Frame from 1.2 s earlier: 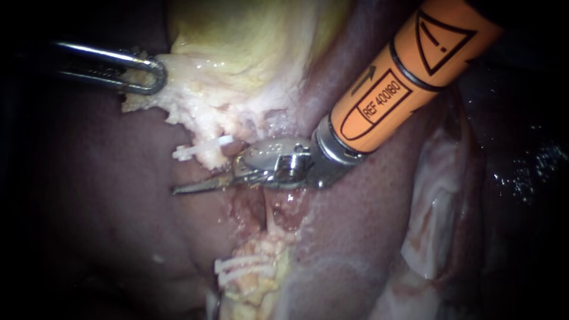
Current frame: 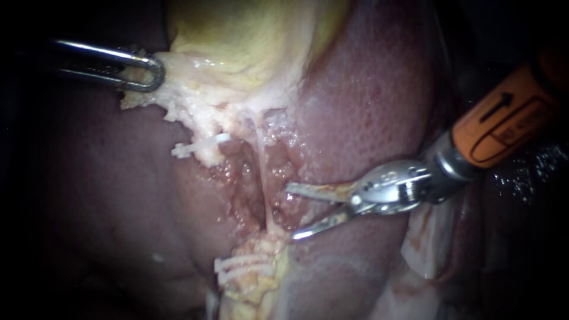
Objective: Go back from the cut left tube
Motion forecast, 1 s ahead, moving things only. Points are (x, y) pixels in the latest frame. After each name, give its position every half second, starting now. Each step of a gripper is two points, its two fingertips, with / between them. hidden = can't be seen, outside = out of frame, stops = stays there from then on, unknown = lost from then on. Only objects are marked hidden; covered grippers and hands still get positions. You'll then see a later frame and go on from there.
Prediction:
yellow-green gallbladder: (244, 62) (249, 63) (261, 66)
left gripper: (164, 71)/(162, 79) (177, 78)/(174, 86) (207, 94)/(203, 102)
right gripper: (285, 188)/(292, 237) (348, 156)/(351, 208) (357, 153)/(360, 204)

